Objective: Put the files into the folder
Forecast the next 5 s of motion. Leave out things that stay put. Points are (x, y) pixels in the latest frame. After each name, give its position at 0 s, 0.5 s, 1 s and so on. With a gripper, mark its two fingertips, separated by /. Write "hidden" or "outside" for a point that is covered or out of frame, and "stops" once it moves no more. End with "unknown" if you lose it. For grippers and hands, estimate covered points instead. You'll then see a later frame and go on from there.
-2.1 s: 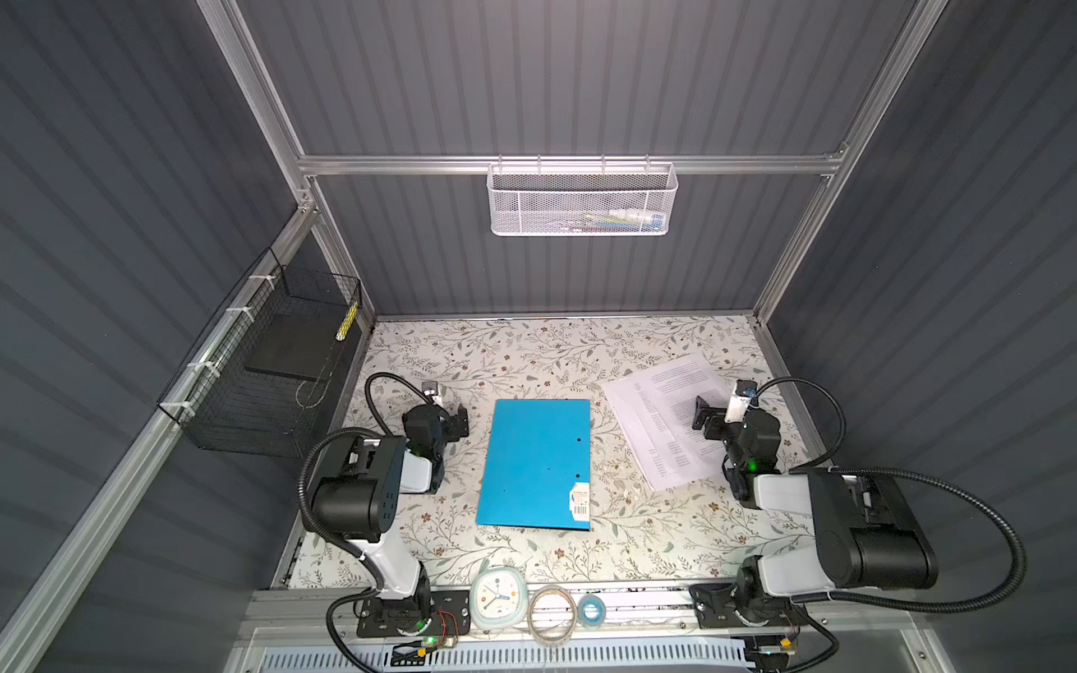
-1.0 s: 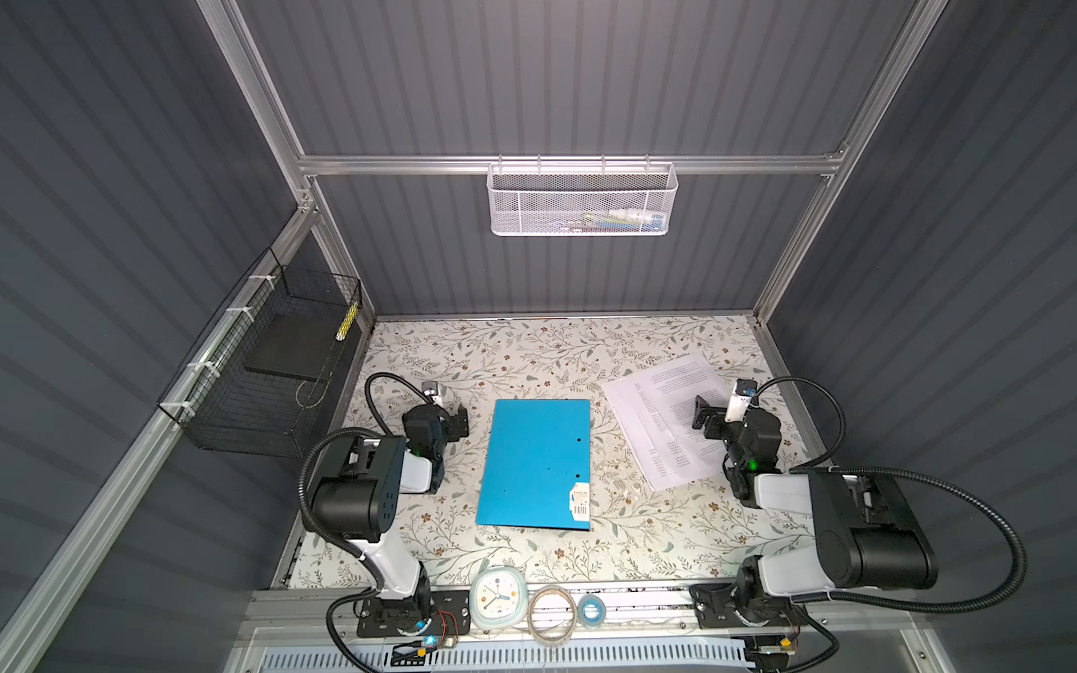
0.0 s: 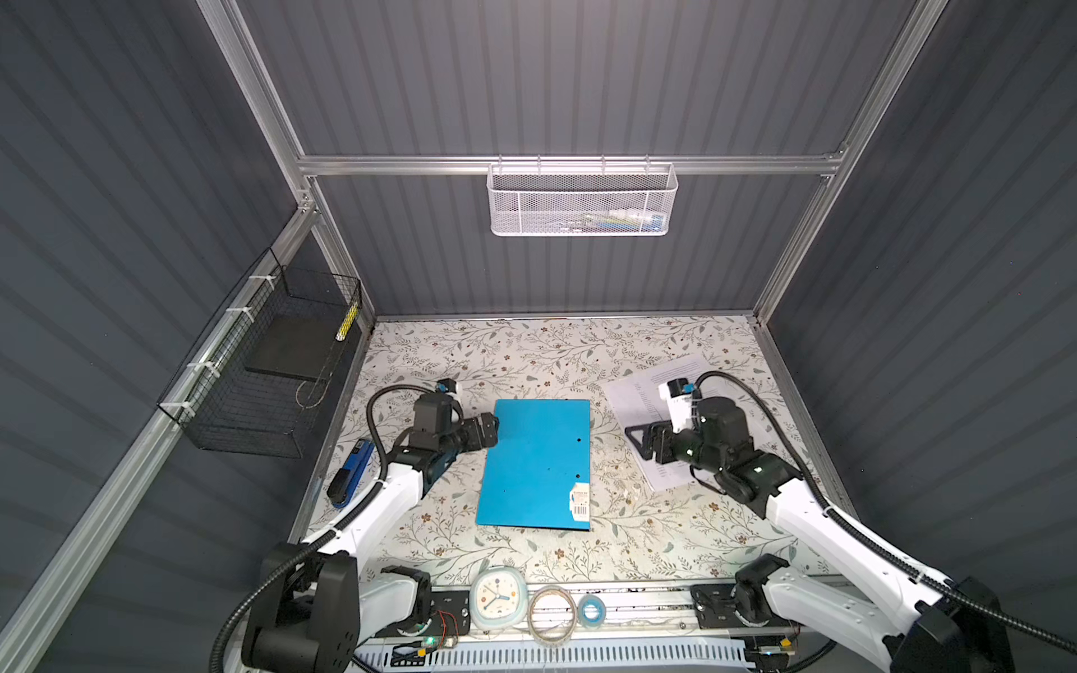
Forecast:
blue folder with black interior: (537, 463) (537, 463) (537, 463) (536, 463) (534, 463) (533, 460) (530, 458) (525, 450) (514, 441) stops
robot's left gripper: (458, 427)/(496, 420) (468, 463)/(503, 453) (475, 468)/(510, 458) (478, 469)/(513, 460) (483, 465)/(518, 457) (484, 461)/(519, 453) (481, 458)/(516, 452) (482, 436)/(517, 432) (492, 419)/(526, 419) (505, 415)/(538, 416) (531, 414)/(567, 422)
robot's right gripper: (627, 430)/(651, 426) (591, 480)/(612, 474) (576, 472)/(593, 468) (576, 469)/(591, 467) (574, 470)/(586, 469) (572, 467)/(584, 468) (568, 463)/(581, 464) (566, 460)/(578, 461) (552, 450)/(563, 450) (543, 445)/(551, 445) (543, 434)/(550, 434)

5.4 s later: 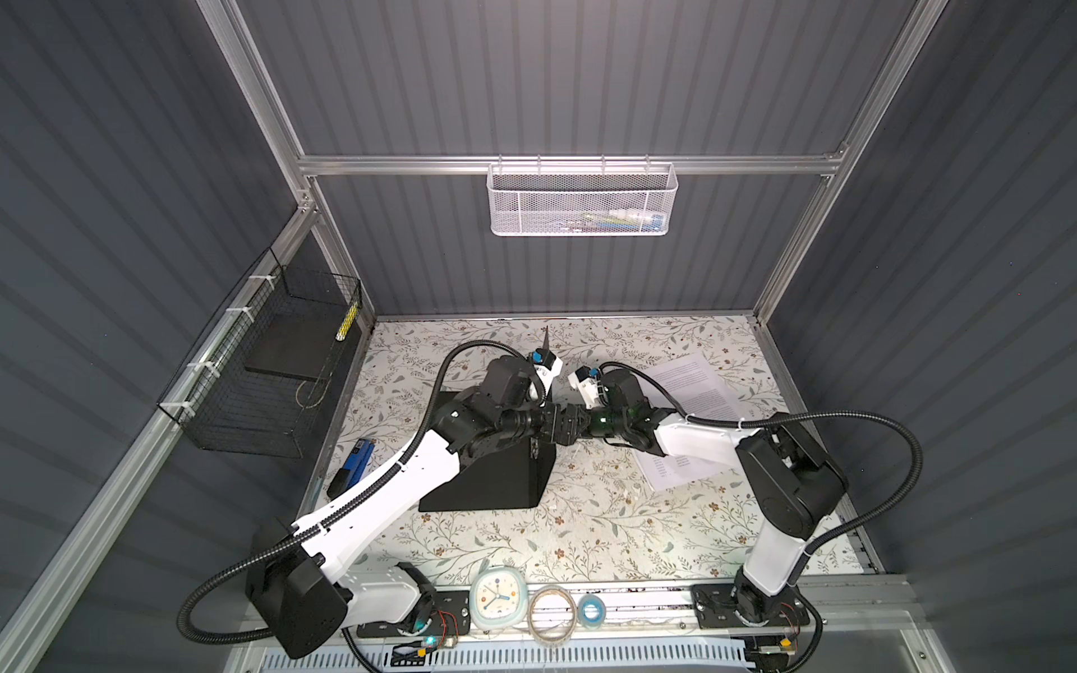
blue folder with black interior: (507, 441) (522, 441) (526, 442) (531, 442) (532, 442) (530, 441) (528, 441) (532, 442) (533, 442) (523, 446) (522, 448)
robot's left gripper: (550, 410)/(589, 420) (559, 401)/(600, 413) (529, 378)/(574, 389) (487, 381)/(531, 384) (471, 396)/(514, 395) (467, 396)/(508, 394) (469, 396)/(511, 394) (474, 396)/(515, 394) (466, 403)/(508, 401) (460, 420)/(502, 418) (465, 428)/(505, 426)
robot's right gripper: (548, 423)/(555, 424) (583, 424)/(590, 426) (609, 423)/(617, 425) (625, 427)/(633, 432) (616, 427)/(620, 434) (619, 417)/(626, 425) (618, 417)/(625, 426) (616, 423)/(623, 432) (604, 420)/(609, 423) (589, 420)/(589, 420) (589, 424)/(596, 426)

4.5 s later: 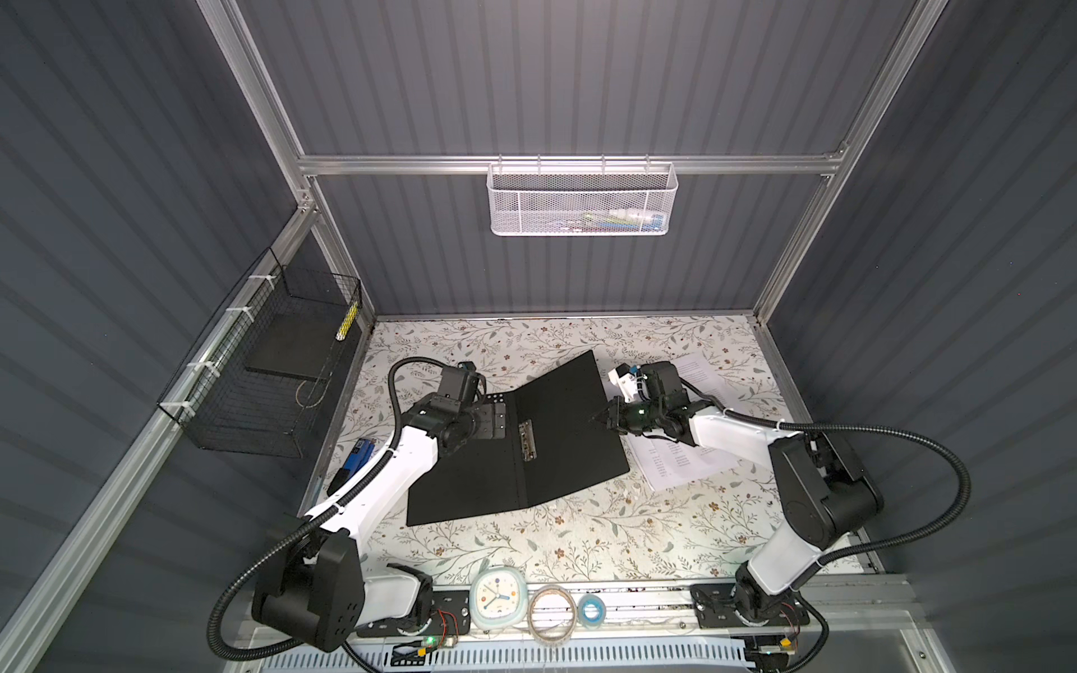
robot's left gripper: (460, 420)/(502, 418) (465, 428)/(505, 426) (453, 425)/(495, 422) (436, 431)/(476, 425) (454, 444)/(455, 443) (458, 445)/(459, 445) (459, 448)/(469, 444) (465, 443)/(467, 442) stops
robot's right gripper: (589, 420)/(589, 420) (589, 424)/(596, 426) (589, 428)/(608, 427) (592, 412)/(612, 409) (545, 420)/(560, 412) (523, 440)/(535, 433) (522, 451)/(533, 444) (520, 453)/(529, 448) stops

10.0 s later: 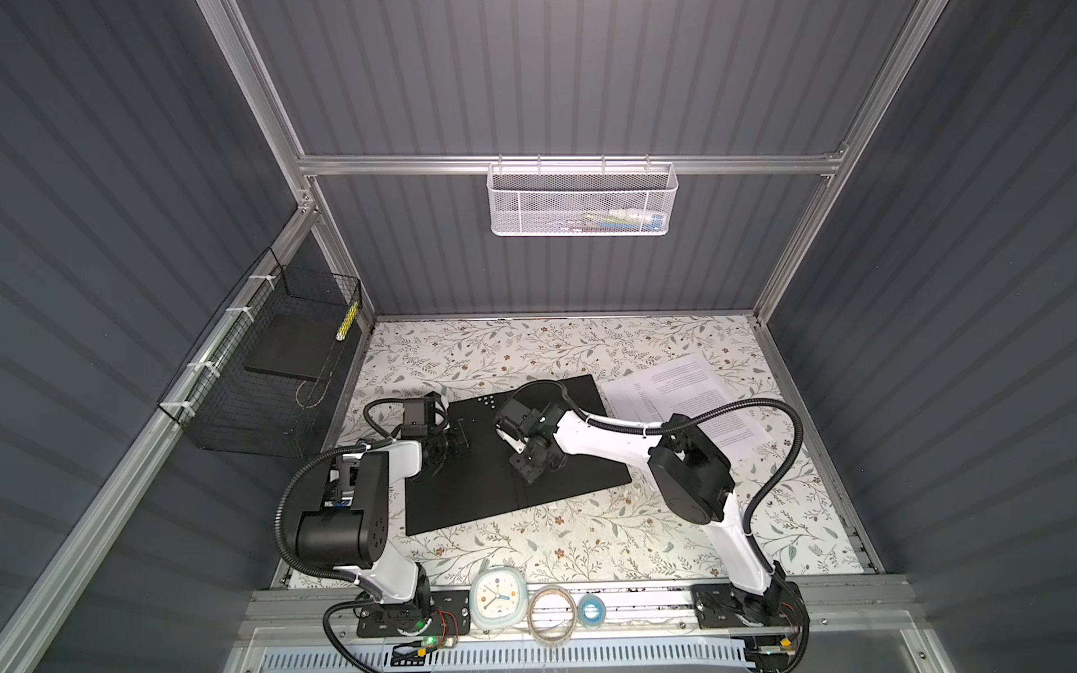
robot's right gripper: (529, 467)/(530, 467) (529, 463)/(535, 459) (524, 456)/(530, 453) (521, 456)/(526, 453) (522, 459)/(524, 458) (523, 461)/(525, 460) (522, 460)/(525, 458) (523, 458)/(525, 458) (518, 453)/(524, 450) (518, 448)/(522, 446) (523, 445)/(526, 443)

